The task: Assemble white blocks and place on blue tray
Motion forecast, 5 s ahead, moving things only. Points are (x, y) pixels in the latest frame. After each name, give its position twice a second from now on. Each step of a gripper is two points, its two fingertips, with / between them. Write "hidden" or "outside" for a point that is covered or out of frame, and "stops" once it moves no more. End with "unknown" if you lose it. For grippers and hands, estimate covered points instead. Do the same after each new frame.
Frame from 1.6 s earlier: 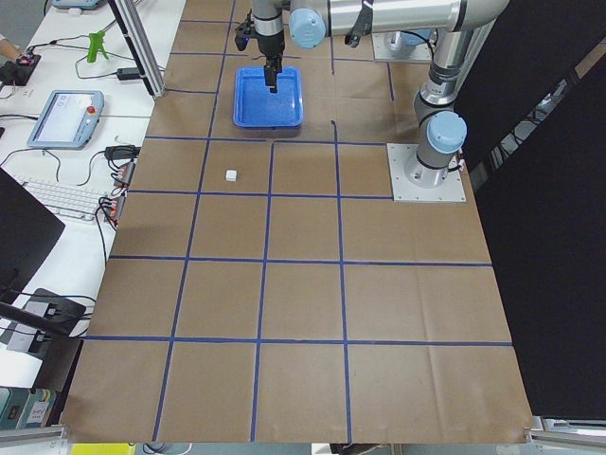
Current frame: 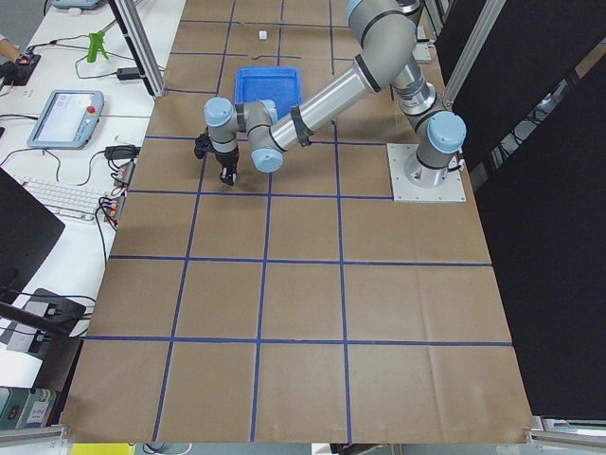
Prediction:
small white block: (231, 175) (243, 148) (254, 120) (263, 99) (268, 100) stops
small white block: (262, 35) hidden hidden hidden hidden hidden hidden (261, 21) (264, 32) (267, 52) (268, 70)
robot's left gripper: (231, 183)/(234, 174) (230, 166)/(235, 159) (249, 113)/(257, 110) (265, 102)/(273, 101) (268, 103)/(276, 103) (264, 100)/(279, 100) (264, 85)/(287, 84) (283, 67)/(308, 62) (284, 57)/(304, 45) (287, 55)/(294, 39) (290, 52)/(291, 35)
robot's right gripper: outside (272, 4)/(252, 4) (269, 23)/(251, 22) (275, 33)/(257, 32) (274, 34)/(258, 34) (271, 36)/(261, 35) (267, 34)/(260, 33) (266, 22)/(258, 21) (273, 29)/(265, 29) (273, 51)/(265, 51) (273, 76)/(265, 75)

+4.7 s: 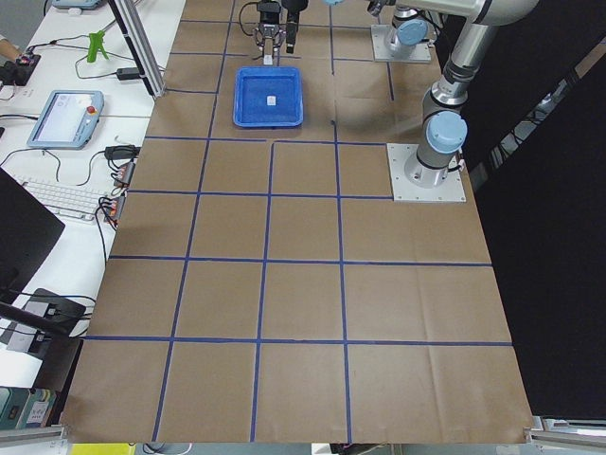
small white block: (268, 60) (268, 77) (269, 90) (271, 92) stops
robot's right gripper: (273, 61)/(265, 60) (273, 83)/(265, 83) (275, 91)/(267, 90) stops

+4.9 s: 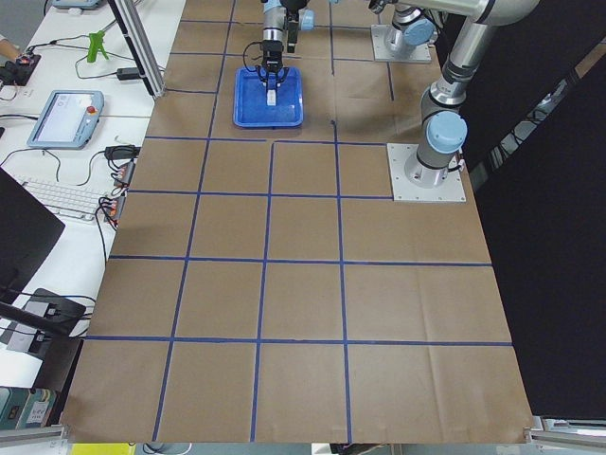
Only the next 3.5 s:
robot's right gripper: (277, 95)/(269, 94) (278, 95)/(268, 94) (279, 95)/(268, 94) (278, 88)/(260, 87) (272, 69)/(254, 64) (277, 48)/(264, 40) (283, 28)/(279, 17) (285, 3)/outside

